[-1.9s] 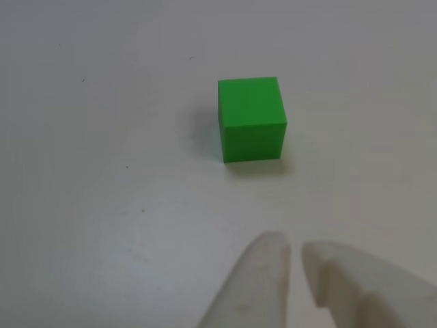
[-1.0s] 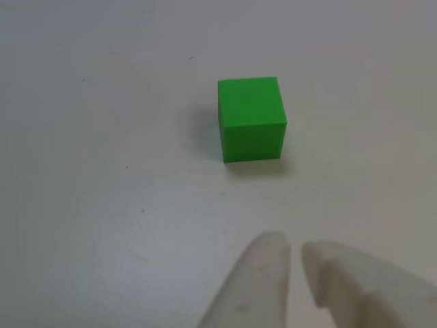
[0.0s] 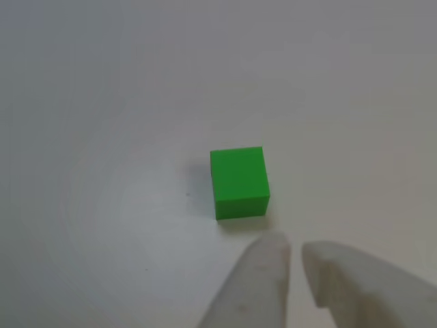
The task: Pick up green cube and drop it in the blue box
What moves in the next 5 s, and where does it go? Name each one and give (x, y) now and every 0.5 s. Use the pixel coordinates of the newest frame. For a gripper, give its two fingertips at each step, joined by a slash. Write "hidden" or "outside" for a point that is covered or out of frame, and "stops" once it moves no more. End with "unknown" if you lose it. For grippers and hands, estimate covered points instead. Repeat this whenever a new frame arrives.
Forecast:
green cube: (239, 183) (258, 203) (277, 222) (302, 203) (327, 183) (354, 182) (354, 188) (358, 219) (381, 260) (394, 274) (391, 286)
white robot gripper: (275, 234)/(311, 243) (275, 234)/(311, 243) (275, 234)/(311, 243) (275, 234)/(360, 247) (275, 234)/(408, 251) (275, 234)/(436, 255) stops

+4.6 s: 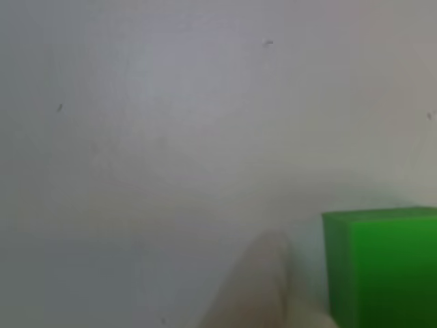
green cube: (396, 275) (389, 288) (382, 302) (377, 299) (372, 284) (369, 272) stops
white robot gripper: (275, 234)/(436, 256) (275, 234)/(436, 255) (275, 234)/(436, 255) (275, 234)/(433, 250) (275, 234)/(426, 243) (275, 234)/(420, 238) stops

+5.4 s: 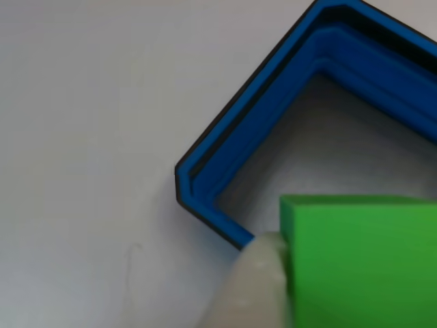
green cube: (369, 272) (369, 272) (369, 272) (369, 272) (369, 272) (369, 272) (370, 272) (336, 257) (287, 217) (268, 235) (265, 298)
white robot gripper: (275, 234)/(420, 238) (275, 234)/(420, 238) (275, 234)/(420, 238) (275, 234)/(420, 238) (275, 234)/(420, 238) (275, 234)/(420, 238) (275, 234)/(421, 238) (275, 234)/(431, 239) (275, 234)/(436, 243) stops

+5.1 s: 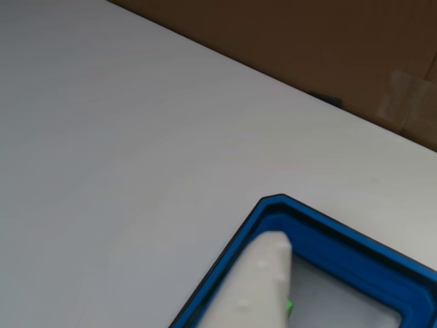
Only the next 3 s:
green cube: (265, 311) (276, 217) (276, 221) (276, 147) (279, 77) hidden hidden
white robot gripper: (275, 234)/(436, 246) (275, 234)/(436, 246) (275, 234)/(388, 234) (275, 234)/(339, 239) (275, 234)/(330, 240) stops

